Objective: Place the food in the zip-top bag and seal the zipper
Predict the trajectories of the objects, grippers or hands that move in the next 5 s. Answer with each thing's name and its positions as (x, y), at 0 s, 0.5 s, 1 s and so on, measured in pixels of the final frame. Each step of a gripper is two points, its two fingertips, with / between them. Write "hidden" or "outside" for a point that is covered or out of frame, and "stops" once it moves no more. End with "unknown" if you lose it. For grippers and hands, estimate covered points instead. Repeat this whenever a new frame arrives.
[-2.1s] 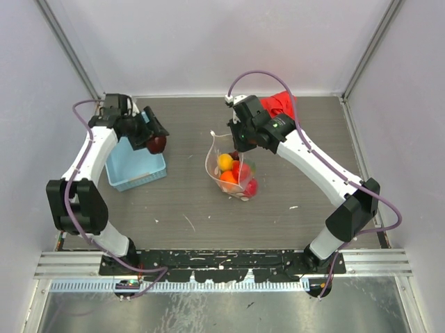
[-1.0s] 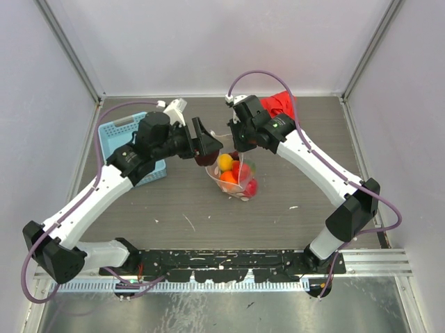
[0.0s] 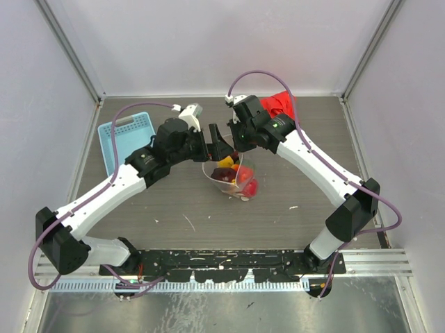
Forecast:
dark red apple: (223, 176) (224, 176) (224, 176) (220, 176) (215, 180) (213, 178) (211, 177) (208, 175) (216, 170) (223, 166) (228, 166)
clear polka-dot zip-top bag with fruit: (231, 169) (231, 169) (231, 169) (223, 172) (211, 178) (211, 178) (209, 178) (207, 179) (218, 174) (229, 170) (234, 170)
robot's left gripper: (211, 150)/(233, 149) (194, 152)/(217, 151) (206, 166)/(212, 166) (207, 164)/(208, 164) (207, 167)/(207, 167) (202, 166)/(203, 166) (203, 165)/(203, 165) (195, 162)/(201, 161) (165, 156)/(184, 150) (175, 153)/(192, 156) (192, 157)/(205, 163)
robot's right gripper: (236, 147)/(236, 147) (236, 147)/(236, 147) (236, 147)/(236, 147) (233, 147)/(233, 147) (226, 150)/(234, 147) (229, 164)/(247, 154) (222, 193)/(235, 183) (231, 177)/(232, 177) (241, 164)/(241, 164) (254, 157)/(254, 156) (261, 160)/(261, 160)

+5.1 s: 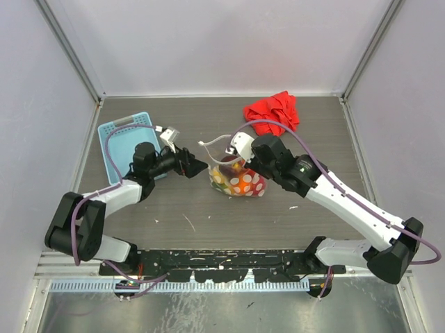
robot's left gripper: (195, 156)/(207, 164) (204, 148)/(211, 158) (209, 150)/(209, 151) (204, 153)/(204, 153) (202, 152)/(203, 152) (202, 153)/(202, 153) (201, 154)/(202, 154) (199, 151)/(204, 158) (203, 148)/(208, 159) (208, 152)/(209, 156) (207, 153)/(207, 154)
robot's right gripper: (261, 160)/(261, 160) (261, 159)/(262, 159) (263, 160)/(263, 160) (264, 161)/(269, 156) (224, 152)/(239, 128) (212, 151)/(222, 128) (216, 153)/(220, 143) (219, 152)/(219, 151) (221, 155)/(221, 155) (221, 158)/(222, 158) (216, 157)/(218, 148)

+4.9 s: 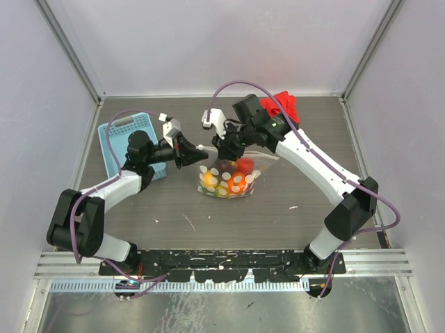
robot's left gripper: (208, 154)/(208, 155) (207, 153)/(207, 154) (207, 154)/(207, 154) (207, 154)/(207, 154) (207, 155)/(207, 156) (206, 153)/(208, 159) (211, 152)/(212, 160) (216, 158)/(216, 159) (216, 159)/(216, 160) (213, 155)/(213, 156) (200, 143)/(200, 144)
robot's right gripper: (218, 158)/(220, 152) (202, 154)/(204, 144) (200, 154)/(201, 148) (199, 152)/(200, 149) (205, 153)/(206, 150) (209, 155)/(210, 152) (210, 156)/(210, 153) (210, 156)/(210, 153) (217, 158)/(217, 155) (231, 156)/(232, 154) (237, 157)/(239, 155)

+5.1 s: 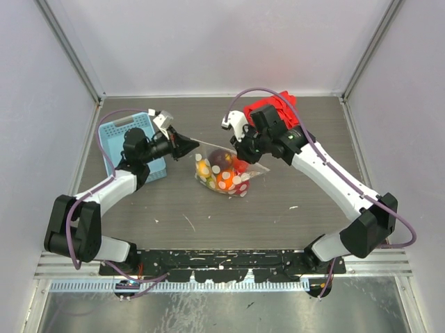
dark red apple: (220, 160) (229, 158) (231, 158) (229, 159) (229, 159) (224, 157) (215, 150) (212, 140) (216, 148) (208, 176) (207, 194)
clear polka-dot zip-top bag with fruit: (227, 169) (233, 166) (235, 166) (234, 167) (234, 168) (229, 166) (220, 158) (216, 145) (221, 147) (219, 169) (216, 188)
robot's left gripper: (197, 142)/(198, 142) (184, 135)/(185, 135) (195, 130)/(204, 140) (211, 131)/(217, 153) (221, 139)/(223, 150) (219, 145)/(219, 146) (202, 137)/(202, 138) (197, 120)/(198, 121) (203, 152)/(204, 153) (196, 194)/(199, 196) (178, 188)/(195, 197)
robot's right gripper: (240, 157)/(241, 154) (256, 156)/(258, 154) (254, 157)/(256, 155) (251, 159)/(253, 157) (250, 160)/(251, 158) (251, 157)/(253, 155) (257, 151)/(259, 149) (254, 122)/(257, 120) (253, 153)/(255, 152) (251, 185)/(253, 184) (253, 189)/(267, 183)

